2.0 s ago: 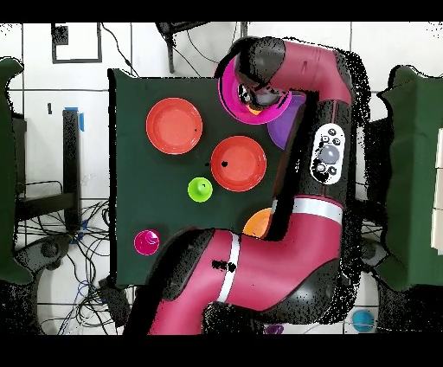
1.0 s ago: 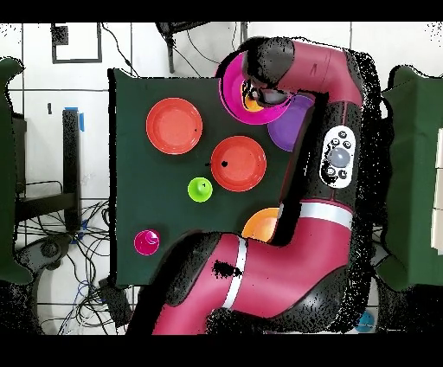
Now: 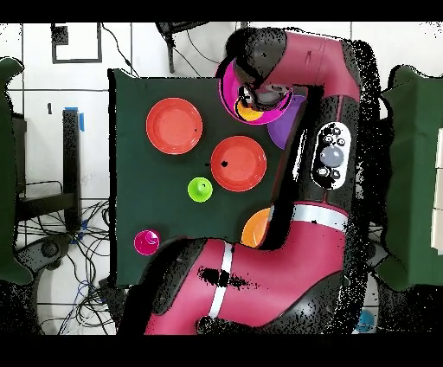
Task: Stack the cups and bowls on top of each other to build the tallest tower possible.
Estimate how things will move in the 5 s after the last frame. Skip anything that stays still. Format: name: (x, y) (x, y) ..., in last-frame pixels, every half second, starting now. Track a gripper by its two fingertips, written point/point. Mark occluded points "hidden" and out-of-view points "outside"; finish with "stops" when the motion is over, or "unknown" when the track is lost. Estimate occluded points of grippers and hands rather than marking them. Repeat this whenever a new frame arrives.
yellow cup: (251, 106) (240, 128) (244, 129) (241, 130) (237, 128) (238, 114) (257, 112) (264, 112) (264, 95) (260, 80) (254, 72)
gripper: (264, 104)/(264, 104) (257, 125)/(257, 125) (260, 128)/(260, 128) (258, 128)/(258, 128) (255, 127)/(255, 127) (256, 113)/(256, 113) (274, 114)/(274, 114) (279, 115)/(279, 115) (276, 103)/(276, 103) (275, 85)/(275, 85) (266, 78)/(266, 78)

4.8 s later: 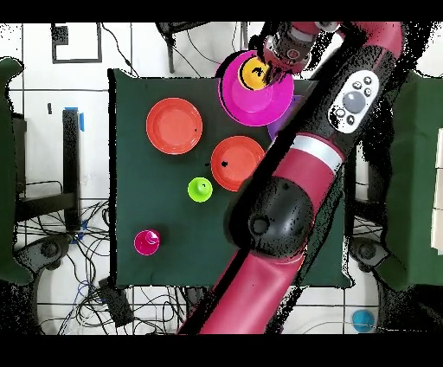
yellow cup: (255, 73) (253, 71) (257, 69) (261, 67) (263, 66) (261, 68) (260, 70) (259, 70) (257, 74) (258, 78) (260, 80)
gripper: (270, 81)/(270, 81) (265, 77)/(265, 77) (270, 75)/(270, 75) (273, 73)/(273, 73) (275, 72)/(275, 72) (274, 75)/(274, 75) (271, 77)/(271, 77) (271, 77)/(271, 77) (269, 80)/(269, 80) (265, 85)/(265, 85) (260, 83)/(269, 88)

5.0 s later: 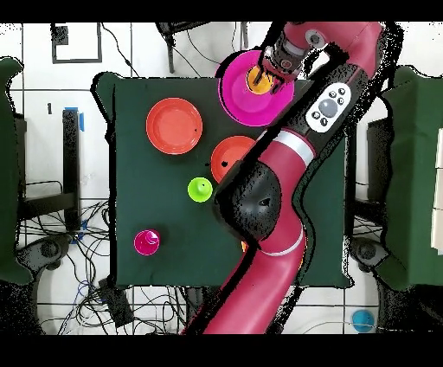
gripper: (259, 82)/(271, 89) (259, 82)/(271, 89) (261, 81)/(274, 88) (271, 71)/(284, 78) (273, 71)/(288, 78) (245, 73)/(262, 79) (228, 81)/(245, 87) (233, 84)/(251, 91) (226, 91)/(243, 97) (217, 97)/(233, 102) (213, 101)/(230, 106)

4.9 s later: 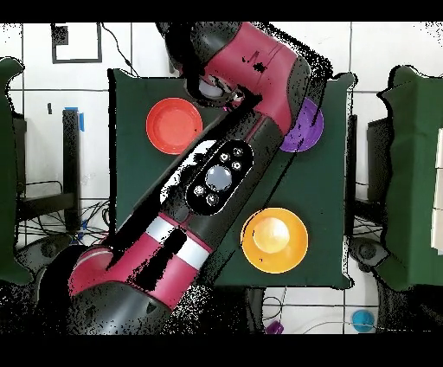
gripper: (215, 101)/(231, 106) (209, 102)/(226, 107) (197, 107)/(213, 112) (193, 107)/(209, 113) (202, 102)/(217, 109) (201, 102)/(216, 109) (202, 104)/(216, 110) (204, 109)/(218, 116) (205, 127)/(218, 134) (200, 141)/(214, 147) (194, 141)/(208, 148)

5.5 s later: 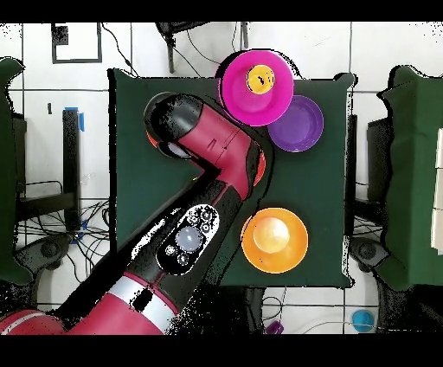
gripper: (192, 138)/(205, 144) (191, 137)/(205, 143) (194, 136)/(208, 142) (193, 140)/(206, 145) (196, 148)/(209, 154) (197, 154)/(210, 160) (196, 156)/(208, 162) (191, 158)/(204, 164) (187, 160)/(199, 167) stops

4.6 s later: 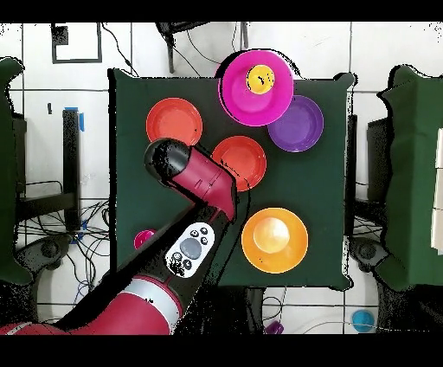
gripper: (187, 162)/(199, 168) (189, 163)/(201, 168) (188, 164)/(200, 170) (185, 166)/(197, 171) (184, 168)/(196, 174) (186, 176)/(197, 182) (183, 179)/(195, 185) (172, 183)/(184, 190) (166, 179)/(178, 187) (171, 173)/(184, 181) (183, 168)/(195, 176)

